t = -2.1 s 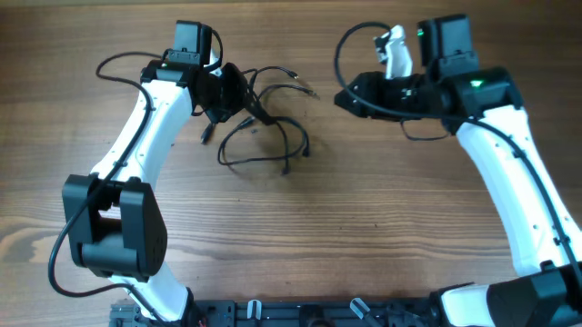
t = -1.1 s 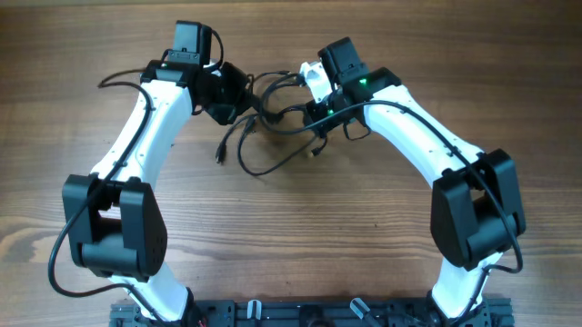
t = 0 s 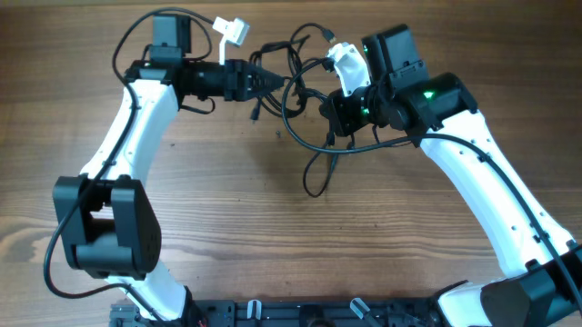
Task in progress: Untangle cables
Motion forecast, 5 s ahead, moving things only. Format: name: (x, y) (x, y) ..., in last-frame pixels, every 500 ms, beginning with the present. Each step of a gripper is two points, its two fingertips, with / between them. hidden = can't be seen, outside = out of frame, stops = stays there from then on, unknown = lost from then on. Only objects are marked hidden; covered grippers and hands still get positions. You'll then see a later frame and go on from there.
black cable with gold plug: (300, 84) (296, 84) (322, 87) (318, 95) (323, 109) (342, 105) (342, 109) (346, 119) (330, 125) (303, 125) (316, 123)
long black cable: (306, 122) (306, 118) (335, 120) (336, 125) (341, 162) (353, 158) (353, 160) (348, 167) (326, 174) (297, 180) (304, 178)
black USB cable: (289, 94) (280, 91) (301, 95) (302, 100) (313, 113) (331, 107) (331, 109) (329, 118) (311, 121) (286, 117) (295, 113)
robot's left gripper: (282, 81)/(282, 81) (254, 75)/(254, 75) (259, 84)/(259, 84) (260, 87)/(260, 87) (292, 95)/(292, 95) (310, 77)/(310, 77) (311, 79)/(311, 79) (310, 76)/(310, 76) (293, 84)/(293, 84) (259, 94)/(259, 94) (291, 80)/(291, 80)
robot's right gripper: (323, 109)/(324, 109) (338, 101)/(338, 101) (398, 111)/(398, 111) (399, 127)/(401, 127) (362, 95)/(380, 96) (330, 88)/(346, 76) (315, 86)/(328, 74) (319, 88)/(322, 85) (324, 106)/(326, 103) (365, 74)/(366, 73) (339, 84)/(351, 83)

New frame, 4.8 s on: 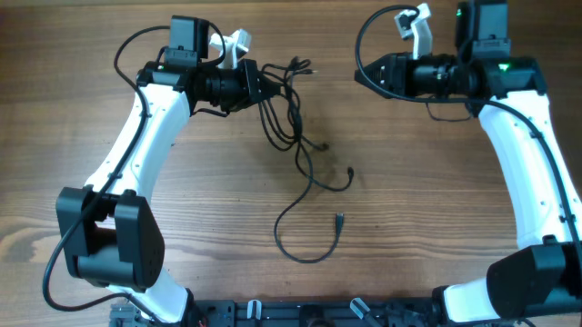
black cable with gold plug: (306, 126) (331, 118) (332, 118) (327, 119) (325, 117) (322, 115) (321, 114) (338, 121) (346, 116) (339, 101) (332, 86)
long black cable: (298, 180) (311, 176) (311, 176) (311, 176) (310, 175) (309, 174) (308, 174) (315, 172) (316, 162) (310, 148) (304, 133)
black USB cable: (286, 116) (306, 109) (307, 109) (304, 110) (303, 108) (301, 107) (300, 107) (312, 110) (320, 104) (319, 90) (319, 76)
robot's left gripper: (279, 89)/(279, 89) (295, 75)/(295, 75) (297, 75)/(297, 75) (297, 75)/(297, 75) (297, 75)/(297, 75) (297, 75)/(297, 75) (298, 76)/(298, 75) (296, 74)/(296, 74) (269, 98)/(269, 98) (265, 98)/(266, 98) (307, 41)/(307, 41)
robot's right gripper: (356, 76)/(366, 75) (326, 83)/(334, 81) (317, 92)/(324, 90) (308, 101)/(315, 99) (304, 100)/(314, 95) (290, 88)/(295, 85) (289, 105)/(299, 100) (305, 103)/(306, 102) (328, 114)/(329, 114) (376, 85)/(376, 85) (389, 110)/(393, 112)

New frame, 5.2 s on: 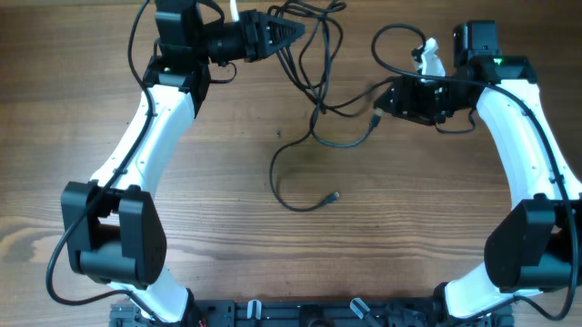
black cable with gold plug: (329, 80) (329, 87) (350, 96) (373, 102) (377, 102) (359, 94) (326, 80) (333, 92) (330, 98) (326, 100) (322, 103)
long black cable: (302, 127) (296, 134) (308, 139) (322, 145) (331, 143) (323, 144) (304, 147) (304, 150) (303, 153) (301, 154) (299, 156)
black USB cable: (318, 71) (315, 85) (323, 95) (331, 105) (330, 111) (320, 106) (304, 94) (309, 105) stops
robot's left gripper: (303, 30)/(303, 30) (306, 37)/(306, 37) (318, 43)/(318, 43) (293, 89)/(294, 89) (290, 101)/(290, 101) (260, 108)/(260, 108) (301, 57)/(301, 57) (318, 42)/(318, 42) stops
robot's right gripper: (373, 105)/(391, 111) (331, 80)/(349, 78) (317, 88)/(321, 89) (364, 79)/(365, 80) (370, 77)/(372, 78) (432, 28)/(451, 31) (387, 61)/(413, 59) (349, 66)/(366, 62) (319, 75)/(329, 73) (307, 79)/(317, 76) (305, 82)/(313, 80)

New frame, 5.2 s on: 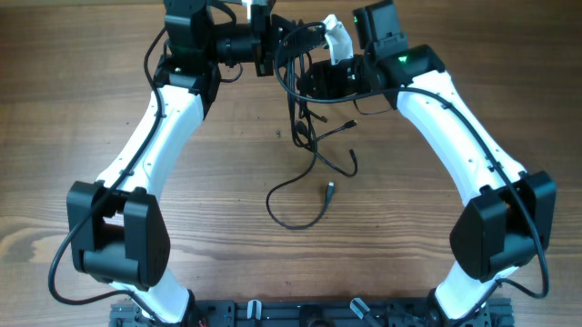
black cable with gold plug: (320, 104) (330, 110) (340, 116) (296, 110) (299, 90) (302, 90) (295, 123) (306, 154) (304, 147) (304, 146) (314, 137)
long black cable: (298, 156) (306, 154) (313, 152) (304, 147) (293, 147) (289, 148) (282, 173) (277, 202) stops
black USB cable: (307, 107) (310, 105) (312, 103) (295, 101) (290, 96) (290, 101) (284, 128) (284, 153) (277, 151) (277, 151) (282, 151)
robot's left gripper: (319, 41)/(319, 41) (319, 41)/(319, 41) (302, 44)/(302, 44) (270, 92)/(270, 92) (284, 77)/(284, 77) (284, 47)/(284, 47) (285, 54)/(285, 54) (270, 126)/(297, 107) (211, 111)/(251, 91) (207, 112)/(245, 91) (244, 119)/(280, 102)
robot's right gripper: (298, 86)/(306, 84) (294, 89)/(300, 87) (332, 86)/(332, 86) (352, 68)/(352, 68) (409, 97)/(412, 99) (337, 76)/(354, 69) (283, 102)/(296, 90) (300, 104)/(318, 96) (296, 110)/(320, 101) (297, 106)/(320, 100) (321, 101)/(321, 101)

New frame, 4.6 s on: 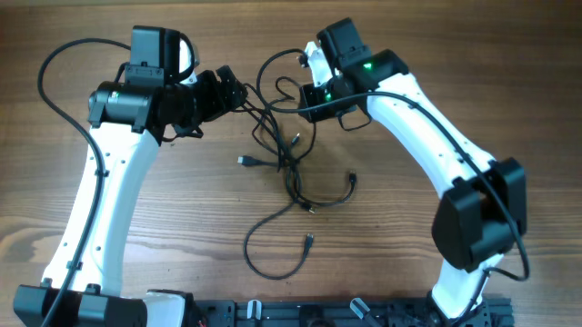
black cable with gold plug: (304, 145) (316, 134) (340, 125) (394, 65) (417, 77) (467, 92) (571, 143) (552, 137) (537, 133) stops
long black cable: (276, 200) (279, 200) (296, 182) (298, 179) (294, 188) stops
black USB cable: (277, 151) (284, 151) (291, 133) (299, 129) (301, 151) stops
robot's left gripper: (207, 112)/(245, 91) (248, 124)/(282, 108) (262, 125)/(266, 123) (257, 124)/(263, 122) (243, 115)/(266, 106) (225, 99)/(258, 86) (225, 99)/(259, 86) (225, 99)/(259, 86) (223, 100)/(261, 85) (165, 111)/(195, 81) (135, 119)/(162, 87)
robot's right gripper: (302, 111)/(308, 110) (326, 100)/(326, 100) (357, 25)/(358, 24) outside outside outside outside (558, 67)/(570, 79) (516, 54)/(543, 81) (357, 52)/(392, 54) (268, 107)/(275, 104)

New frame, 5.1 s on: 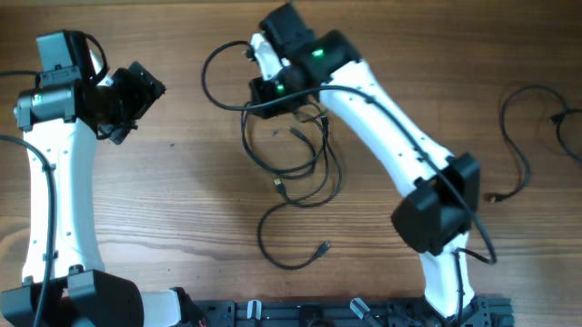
long black cable: (294, 189) (294, 189) (294, 189) (295, 188) (296, 187) (296, 191) (296, 179) (297, 155) (297, 157) stops
black USB cable: (296, 152) (296, 152) (298, 152) (301, 152) (302, 150) (302, 157) (306, 144) (312, 113) (314, 115) stops
robot's left gripper: (135, 119)/(163, 87) (135, 120)/(163, 87) (136, 121)/(164, 88) (136, 121)/(164, 88) (136, 122)/(164, 89) (136, 122)/(164, 89) (148, 121)/(174, 90) (227, 105)/(259, 86) (277, 89)/(301, 73) (278, 90)/(299, 77) (279, 99)/(279, 99)
robot's right gripper: (253, 109)/(261, 107) (236, 116)/(250, 119) (244, 121)/(252, 123) (250, 107)/(267, 109) (258, 105)/(266, 107) (251, 118)/(256, 118) (266, 116)/(266, 116) (295, 59)/(295, 59) (295, 62)/(296, 62) (296, 63)/(296, 63) (324, 59)/(325, 59)

